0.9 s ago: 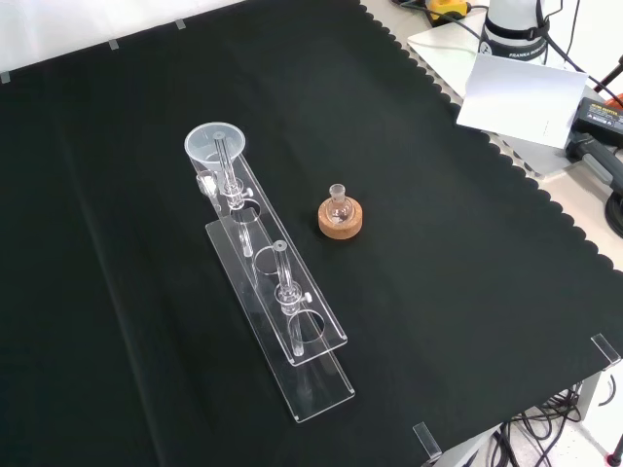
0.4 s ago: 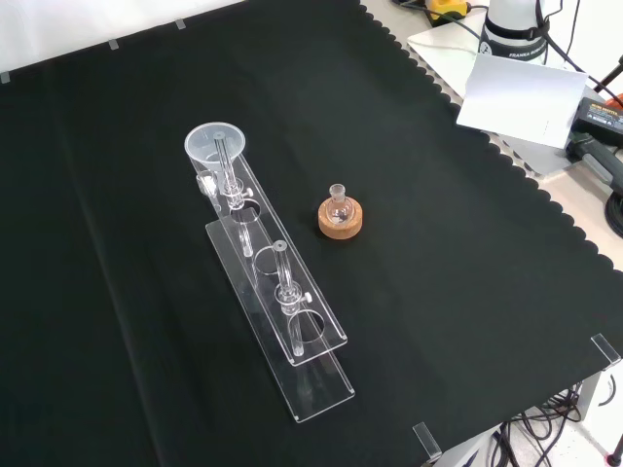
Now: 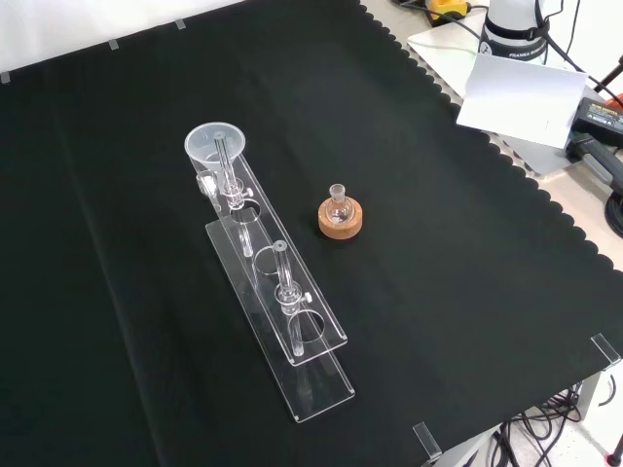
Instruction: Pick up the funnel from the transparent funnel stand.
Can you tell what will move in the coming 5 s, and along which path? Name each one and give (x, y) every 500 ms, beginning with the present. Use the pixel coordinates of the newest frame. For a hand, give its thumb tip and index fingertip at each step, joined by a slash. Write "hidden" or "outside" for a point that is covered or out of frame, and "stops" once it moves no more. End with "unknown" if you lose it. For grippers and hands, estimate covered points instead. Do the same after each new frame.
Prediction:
five-fingered robot hand: outside outside (295, 5)/(214, 0) (281, 57)/(192, 44) (277, 98)/(181, 83) (283, 121)/(182, 109) (281, 138)/(174, 133) (281, 143)/(174, 143) (282, 145)/(176, 149) (282, 147)/(178, 156) (280, 150)/(178, 160)

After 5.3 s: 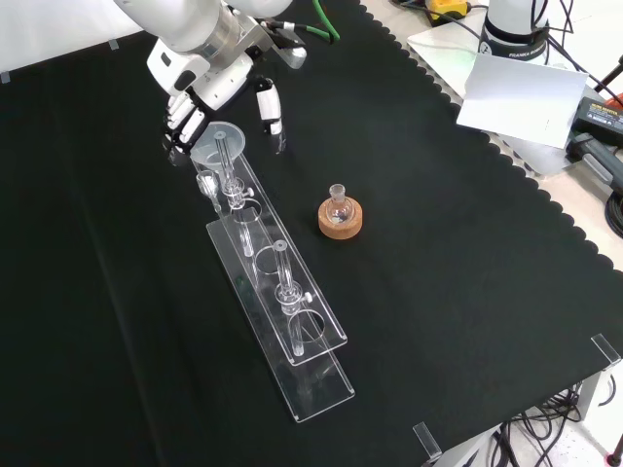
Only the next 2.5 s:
translucent plastic funnel: (216, 147) (216, 147) (216, 147) (219, 143) (222, 137) (225, 133)
five-fingered robot hand: (278, 152)/(178, 162) (275, 152)/(175, 161) (270, 150)/(173, 159) (269, 149)/(176, 154) (268, 148)/(180, 148) (267, 147)/(184, 143)

